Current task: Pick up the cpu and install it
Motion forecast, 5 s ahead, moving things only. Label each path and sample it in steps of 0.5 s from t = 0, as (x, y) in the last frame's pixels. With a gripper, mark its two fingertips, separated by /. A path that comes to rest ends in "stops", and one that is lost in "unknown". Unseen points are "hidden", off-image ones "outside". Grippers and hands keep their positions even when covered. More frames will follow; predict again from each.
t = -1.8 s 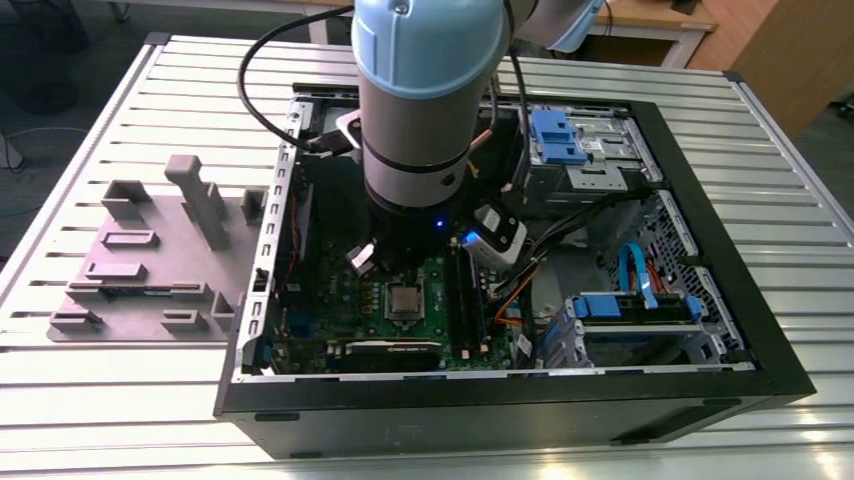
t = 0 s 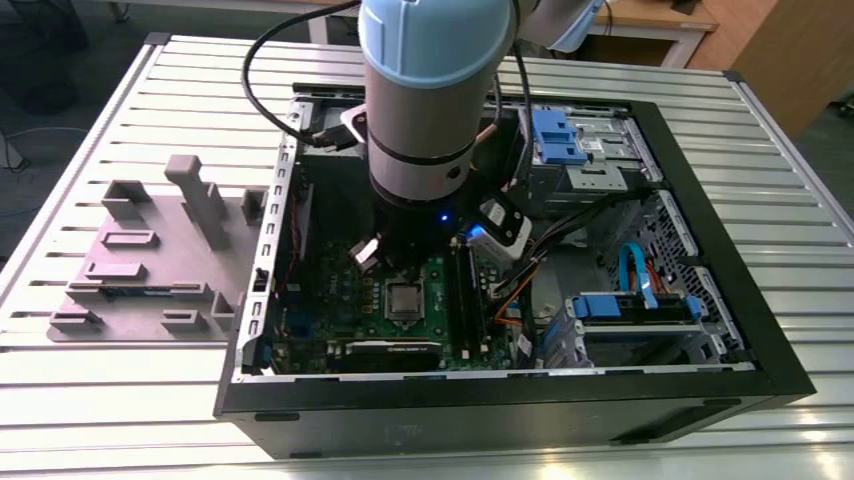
gripper: (416, 281)/(415, 281) (417, 275)/(416, 275) (417, 270)/(417, 270) (418, 264)/(418, 264) (420, 260)/(419, 260) (422, 259)/(421, 260) (423, 259)/(422, 260) (429, 257)/(429, 258) (434, 251)/(433, 252) stops

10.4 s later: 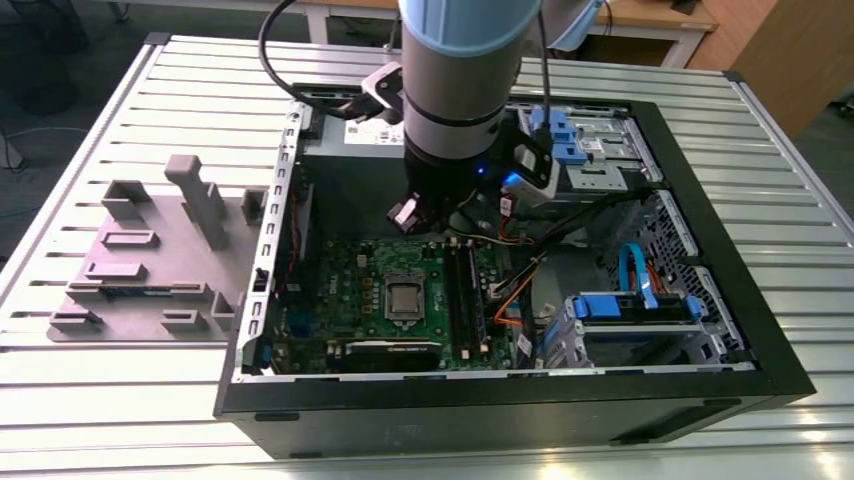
gripper: (444, 230)/(443, 230) (439, 232)/(439, 232) (439, 233)/(438, 234) (438, 236)/(438, 237) (437, 241)/(437, 241) (436, 246)/(436, 246) (436, 252)/(435, 253) (436, 258)/(435, 258) (436, 263)/(435, 263) stops

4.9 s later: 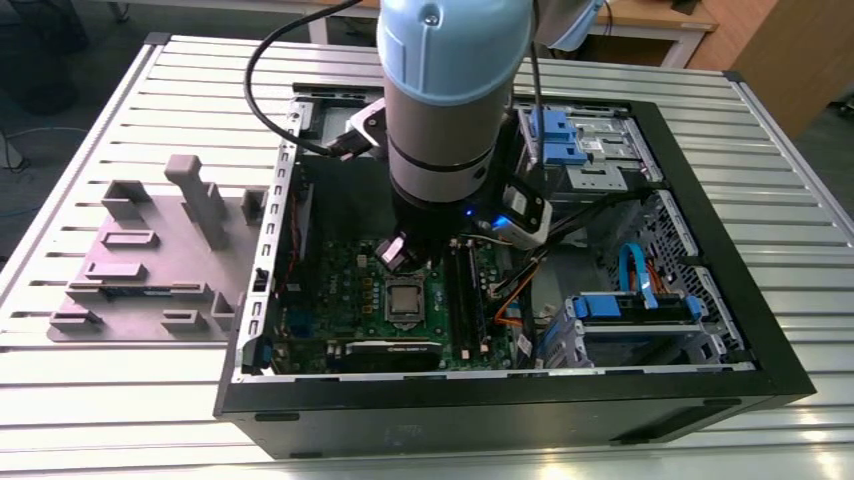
gripper: (436, 266)/(435, 266) (436, 269)/(436, 269) (436, 272)/(436, 272) (435, 272)/(435, 272) (433, 273)/(432, 273) (431, 275)/(431, 275) (432, 277)/(432, 277) (432, 278)/(432, 278) (432, 279)/(432, 279) stops

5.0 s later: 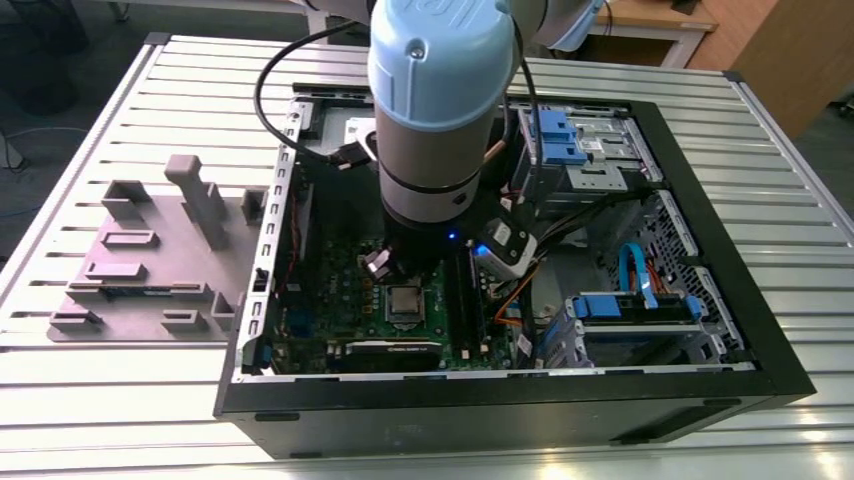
gripper: (428, 284)/(427, 284) (428, 285)/(428, 286) (429, 286)/(429, 287) (431, 287)/(430, 287) (434, 288)/(433, 288) (436, 288)/(436, 289) (437, 289)/(436, 289) (437, 291)/(436, 291) (437, 294)/(436, 294) stops

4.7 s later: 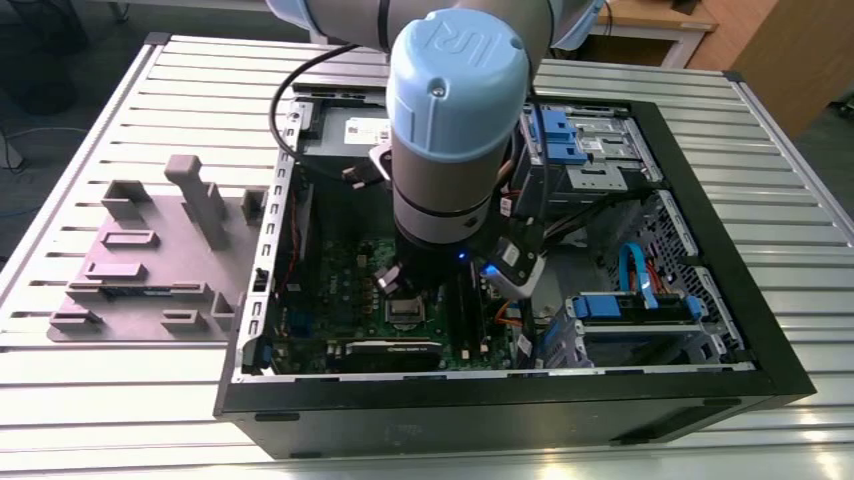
gripper: (437, 298)/(436, 298) (437, 299)/(436, 300) (437, 302)/(436, 302) (437, 305)/(436, 305) (437, 308)/(437, 308) (437, 310)/(437, 310) (440, 310)/(439, 311) (441, 311)/(440, 311) (441, 313)/(441, 313) stops

